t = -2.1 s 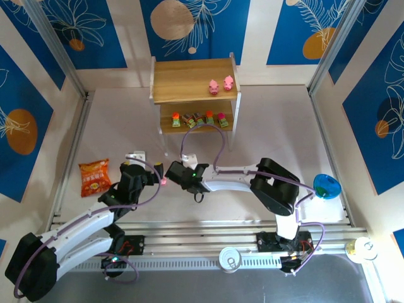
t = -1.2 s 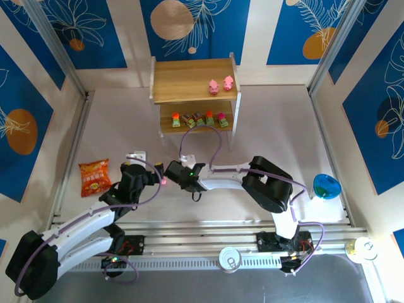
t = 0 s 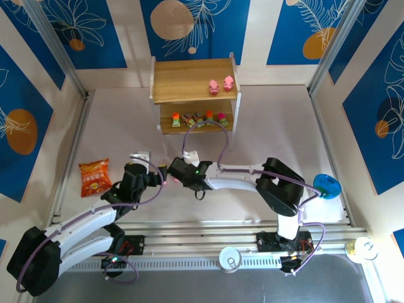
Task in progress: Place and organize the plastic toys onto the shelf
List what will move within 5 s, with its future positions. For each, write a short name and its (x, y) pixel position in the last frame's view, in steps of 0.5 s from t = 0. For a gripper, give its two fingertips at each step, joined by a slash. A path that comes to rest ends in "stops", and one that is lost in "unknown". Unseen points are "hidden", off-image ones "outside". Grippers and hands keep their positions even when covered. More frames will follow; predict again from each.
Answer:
robot's left gripper: (140, 164)/(162, 165) (146, 162)/(167, 166) (148, 162)/(169, 166) (151, 162)/(171, 168) (153, 162)/(174, 169) (153, 162)/(174, 169) (153, 162)/(174, 169) (153, 162)/(174, 169) (153, 162)/(174, 169) (153, 162)/(173, 169) (146, 160)/(168, 165)
robot's right gripper: (191, 174)/(197, 172) (193, 165)/(199, 163) (192, 146)/(198, 143) (195, 127)/(202, 124) (193, 104)/(200, 101) (195, 93)/(202, 91) (198, 90)/(206, 87) (198, 90)/(207, 87) (198, 88)/(208, 84) (198, 86)/(209, 82) (197, 104)/(208, 99)

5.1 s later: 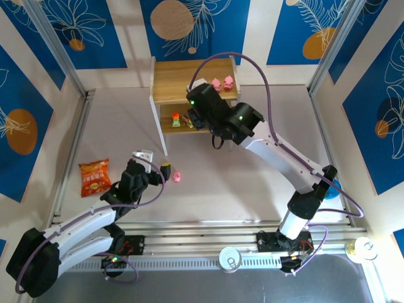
robot's left gripper: (144, 159)/(167, 164) (139, 161)/(162, 164) (136, 162)/(159, 163) (133, 164)/(155, 162) (131, 166)/(153, 163) (131, 167)/(151, 164) (129, 168)/(150, 164) (129, 168)/(150, 164) (129, 168)/(150, 165) (136, 167)/(156, 165) (145, 167)/(165, 168)
robot's right gripper: (196, 111)/(207, 106) (191, 141)/(201, 137) (186, 154)/(196, 151) (177, 168)/(187, 164) (174, 176)/(184, 172) (170, 179)/(180, 175) (172, 180)/(182, 176) (171, 177)/(180, 174) (173, 176)/(180, 174) (178, 174)/(185, 171) (182, 163)/(189, 161)

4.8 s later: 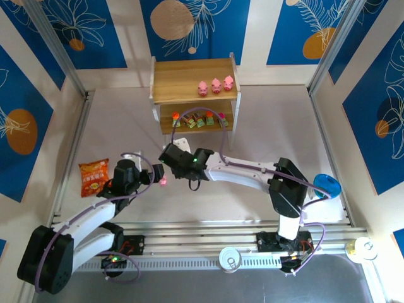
robot's left gripper: (141, 167)/(160, 166) (147, 166)/(168, 170) (151, 164)/(172, 171) (151, 163)/(172, 170) (150, 162)/(171, 169) (150, 162)/(171, 169) (150, 162)/(171, 169) (150, 163)/(171, 169) (147, 160)/(169, 166) (142, 159)/(164, 164) (136, 160)/(159, 162)
robot's right gripper: (180, 166)/(187, 163) (183, 155)/(190, 152) (185, 137)/(192, 134) (184, 105)/(192, 101) (184, 94)/(192, 91) (185, 92)/(193, 89) (186, 91)/(195, 87) (183, 90)/(196, 85) (185, 89)/(199, 83) (184, 119)/(197, 112) (182, 143)/(194, 137)

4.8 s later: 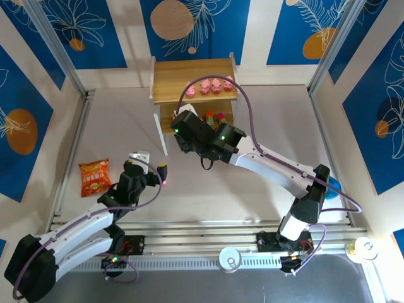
robot's left gripper: (139, 160)/(162, 164) (132, 161)/(155, 162) (126, 163)/(149, 161) (122, 166)/(145, 162) (119, 168)/(141, 162) (118, 169)/(139, 163) (116, 171)/(137, 163) (116, 171)/(137, 164) (123, 170)/(144, 165) (132, 170)/(152, 167) (138, 168)/(158, 168)
robot's right gripper: (183, 135)/(195, 129) (177, 151)/(188, 146) (170, 165)/(181, 161) (166, 176)/(176, 172) (157, 180)/(168, 176) (157, 183)/(168, 179) (159, 182)/(169, 178) (161, 179)/(167, 177) (170, 176)/(176, 173) (172, 165)/(178, 163) (167, 145)/(173, 141)

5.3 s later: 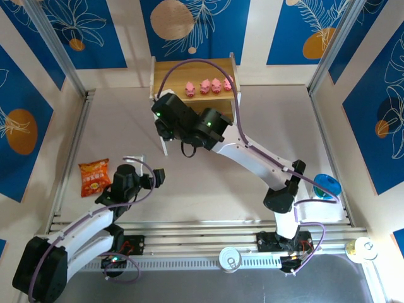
robot's left gripper: (141, 168)/(162, 169) (148, 167)/(168, 171) (149, 165)/(169, 170) (149, 165)/(169, 170) (149, 165)/(169, 170) (148, 165)/(169, 169) (148, 165)/(169, 169) (146, 163)/(167, 167) (142, 162)/(164, 166) (137, 162)/(159, 164) (126, 155)/(149, 153)
robot's right gripper: (163, 124)/(170, 121) (164, 109)/(170, 106) (169, 96)/(176, 93) (174, 89)/(181, 87) (171, 90)/(178, 88) (167, 92)/(176, 89) (164, 93)/(176, 89) (167, 86)/(181, 80) (193, 112)/(207, 106) (228, 133)/(249, 128) (247, 135)/(269, 135)

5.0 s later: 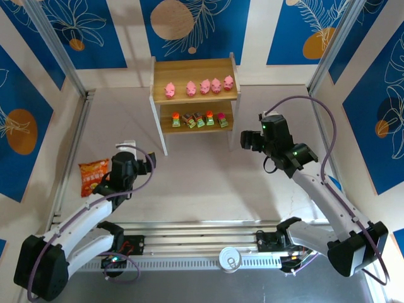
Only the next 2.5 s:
robot's left gripper: (126, 155)/(149, 153) (120, 151)/(144, 152) (116, 148)/(138, 149) (122, 147)/(143, 150) (126, 142)/(146, 146) (126, 143)/(146, 146)
robot's right gripper: (247, 135)/(269, 135) (254, 139)/(274, 140) (258, 140)/(278, 141) (257, 139)/(275, 139) (254, 144)/(272, 142) (254, 142)/(274, 141)

